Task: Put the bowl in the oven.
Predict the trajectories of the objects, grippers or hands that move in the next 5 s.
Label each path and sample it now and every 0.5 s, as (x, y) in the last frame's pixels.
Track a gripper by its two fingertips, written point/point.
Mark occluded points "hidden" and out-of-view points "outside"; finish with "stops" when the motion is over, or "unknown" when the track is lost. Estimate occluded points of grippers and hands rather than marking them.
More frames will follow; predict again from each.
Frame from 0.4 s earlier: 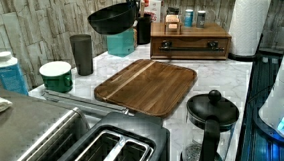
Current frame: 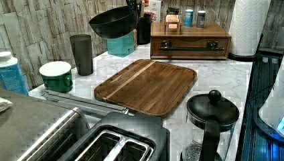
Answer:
black bowl: (114, 22) (105, 35) (97, 49) (88, 62) (70, 73) (46, 91) (39, 109) hidden hidden hidden hidden
robot gripper: (132, 13)/(134, 12) (120, 26)/(123, 24) (109, 38)/(111, 36) (98, 51)/(99, 48) (80, 60)/(82, 57) (60, 79)/(62, 76) (53, 100)/(55, 98) (42, 111)/(46, 108) (35, 111)/(39, 109) (35, 112)/(40, 112) (37, 111)/(52, 113)

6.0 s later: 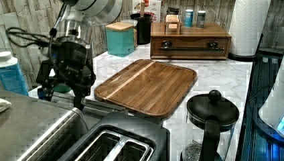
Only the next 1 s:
robot gripper: (42, 107)/(76, 116) (46, 92)/(77, 101) (49, 82)/(76, 91)

